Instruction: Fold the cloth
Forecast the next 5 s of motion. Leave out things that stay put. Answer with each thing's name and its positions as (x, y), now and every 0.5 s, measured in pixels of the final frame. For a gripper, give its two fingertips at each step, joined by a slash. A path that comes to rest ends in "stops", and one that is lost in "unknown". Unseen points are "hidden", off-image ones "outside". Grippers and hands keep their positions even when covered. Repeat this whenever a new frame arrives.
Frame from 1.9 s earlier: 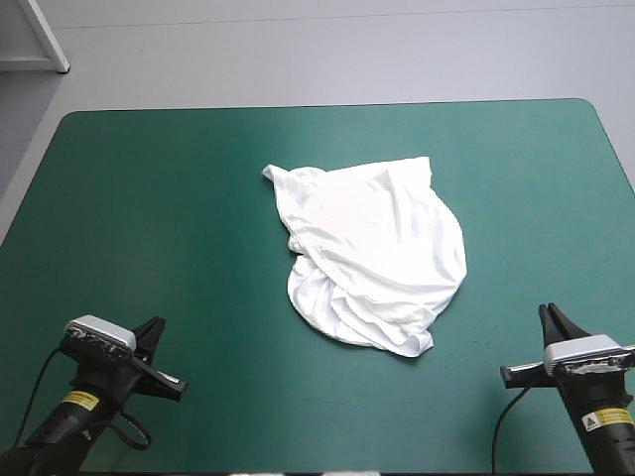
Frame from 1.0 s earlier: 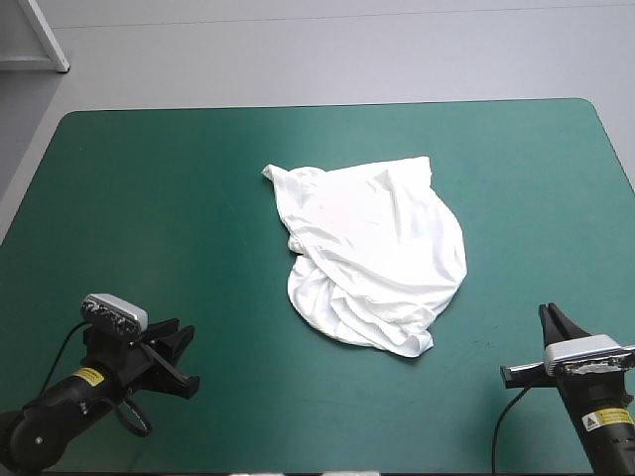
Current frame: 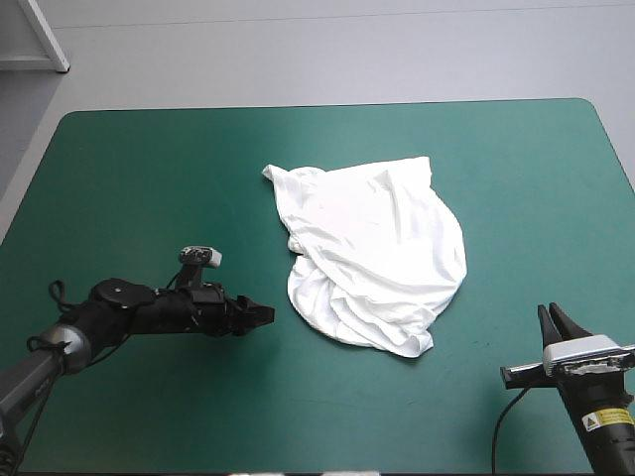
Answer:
white T-shirt: (371, 253) (371, 253) (372, 253) (372, 253) (372, 253) (372, 253) (372, 253) (353, 219) (332, 181) (314, 127) (290, 140)
left gripper: (270, 308)/(273, 317) (308, 287)/(310, 297) (311, 285)/(313, 295) (311, 289)/(312, 295) (311, 290)/(312, 295) (311, 290)/(312, 295) (311, 290)/(312, 295) (283, 241)/(286, 245) (251, 182)/(255, 187) (188, 71)/(195, 77) (102, 46)/(112, 56)
right gripper: (541, 305)/(553, 303) (543, 301)/(557, 298) (539, 306)/(553, 303) (502, 259)/(515, 254) (444, 193)/(453, 181) (413, 165)/(418, 151) (409, 177)/(413, 169) (410, 130)/(414, 124) (412, 77)/(418, 72) (439, 21)/(448, 15) (479, 47)/(500, 34)

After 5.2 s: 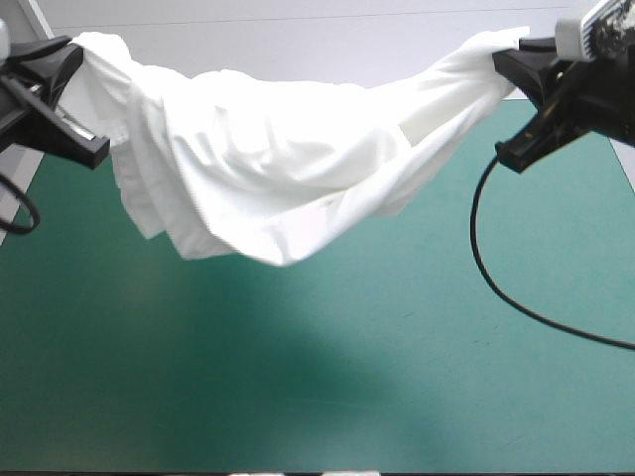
white T-shirt: (281, 145) (279, 304) (298, 342) (296, 304) (298, 291) (298, 290) (298, 290) (298, 290) (298, 290) (299, 288) (303, 283)
left gripper: (70, 38)/(82, 49) (78, 224)/(90, 234) (164, 275)/(171, 280) (200, 231)/(205, 235) (206, 216)/(220, 220) (197, 256)/(216, 262) (186, 329)/(204, 337) (194, 331)/(208, 340) (196, 330)/(203, 335) (195, 321)/(201, 326) (190, 298)/(196, 302)
right gripper: (493, 57)/(519, 42) (496, 248)/(519, 238) (459, 298)/(474, 291) (440, 242)/(446, 237) (439, 212)/(448, 202) (445, 207)/(457, 193) (449, 211)/(462, 197) (452, 225)/(464, 210) (435, 236)/(442, 223) (431, 228)/(436, 221) (430, 214)/(436, 208)

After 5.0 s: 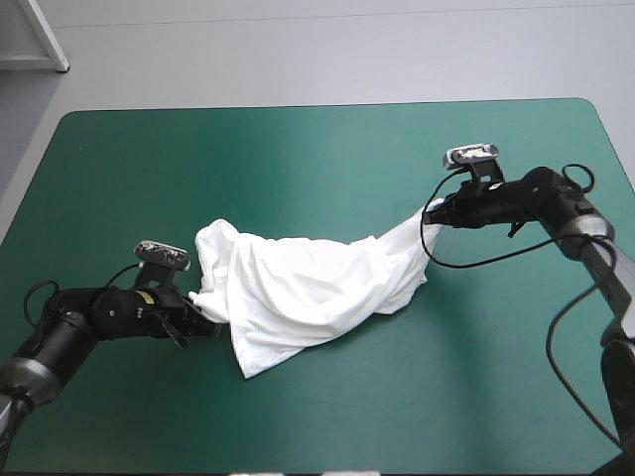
white T-shirt: (303, 284) (304, 173) (316, 221) (309, 282) (309, 286) (313, 278) (314, 277) (314, 277) (314, 277) (314, 276) (318, 269)
left gripper: (190, 298)/(196, 302) (38, 149)/(39, 156) outside (53, 148)/(62, 155) (109, 164)/(118, 170) (182, 186)/(190, 191) (182, 219)/(198, 229) (220, 377)/(238, 397) (217, 394)/(238, 410) (229, 388)/(239, 395) (222, 323)/(230, 329)
right gripper: (430, 214)/(436, 208) (535, 77)/(557, 66) outside (519, 162)/(542, 153) (488, 171)/(504, 163) (447, 183)/(454, 176) (459, 169)/(468, 155) (468, 170)/(478, 155) (468, 172)/(478, 157) (468, 175)/(478, 160) (469, 201)/(480, 186)

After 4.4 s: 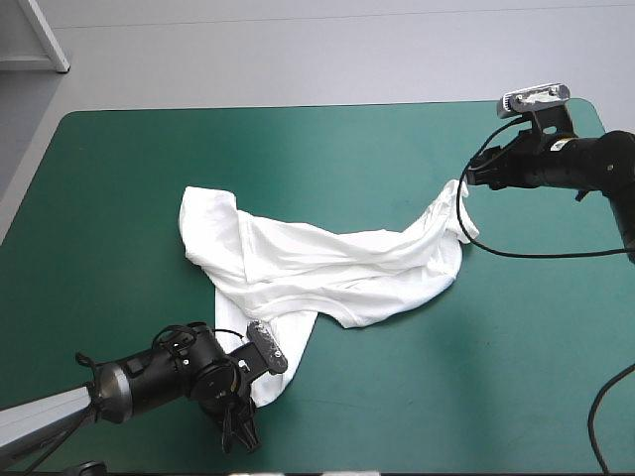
white T-shirt: (314, 277) (318, 270) (322, 263) (323, 261) (324, 258) (323, 236) (317, 167) (334, 351) (307, 255) (321, 246) (321, 249)
left gripper: (230, 395)/(240, 402) (223, 330)/(231, 336) (214, 274)/(220, 279) (198, 263)/(204, 268) (197, 258)/(203, 263) (185, 229)/(190, 234) outside outside (151, 47)/(158, 52) (216, 131)/(224, 135) (210, 140)/(232, 148)
right gripper: (468, 173)/(478, 158) (469, 198)/(480, 183) (467, 223)/(478, 207) (456, 235)/(462, 220) (454, 222)/(459, 217) (487, 162)/(492, 156) (625, 35)/(631, 26) outside (493, 136)/(500, 130) (458, 134)/(463, 129) (470, 88)/(482, 75)

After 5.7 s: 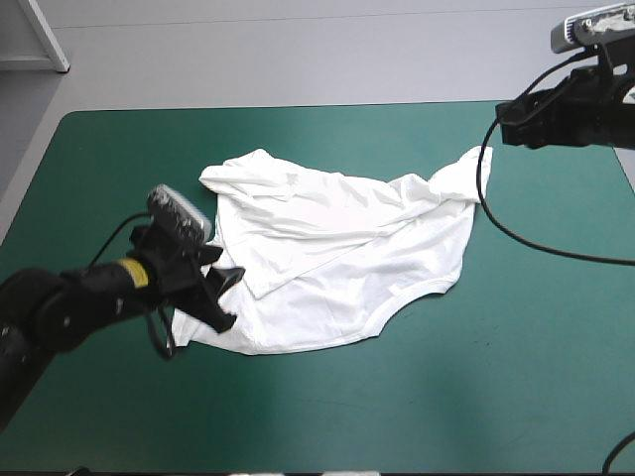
white T-shirt: (321, 249) (321, 249) (321, 249) (322, 247) (322, 246) (322, 246) (322, 246) (320, 235) (303, 105) (337, 145) (358, 182)
left gripper: (221, 250)/(244, 271) (216, 334)/(238, 356) (235, 346)/(254, 368) (249, 334)/(262, 347) (260, 329)/(266, 335) (260, 329)/(266, 335) (260, 329)/(266, 335) (258, 294)/(265, 299) outside outside outside
right gripper: (496, 110)/(517, 98) (482, 165)/(500, 155) (486, 163)/(503, 153) (486, 187)/(501, 174) (476, 226)/(487, 211) (462, 235)/(471, 217) (443, 228)/(448, 220) (453, 203)/(458, 197) (548, 2)/(564, 2) outside outside

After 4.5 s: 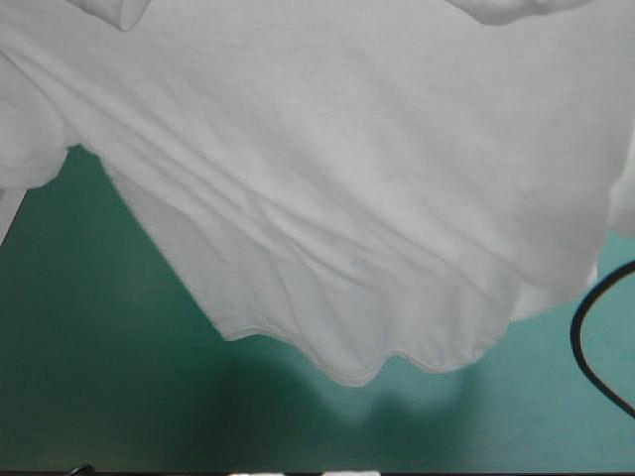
white T-shirt: (338, 147) (359, 183) (380, 220) (394, 248) (395, 254) stops
left gripper: outside outside outside (247, 106)/(252, 111) (247, 121)/(257, 126) (229, 109)/(247, 120) (229, 136)/(242, 159) (238, 224)/(248, 246) (242, 277)/(250, 297) (247, 270)/(253, 284) (257, 270)/(262, 276)
right gripper: outside outside outside (485, 101)/(491, 96) (485, 104)/(493, 96) (490, 79)/(505, 66) (493, 91)/(512, 79) (490, 175)/(510, 164) (491, 248)/(511, 237) (507, 296)/(519, 281) (514, 342)/(522, 323)

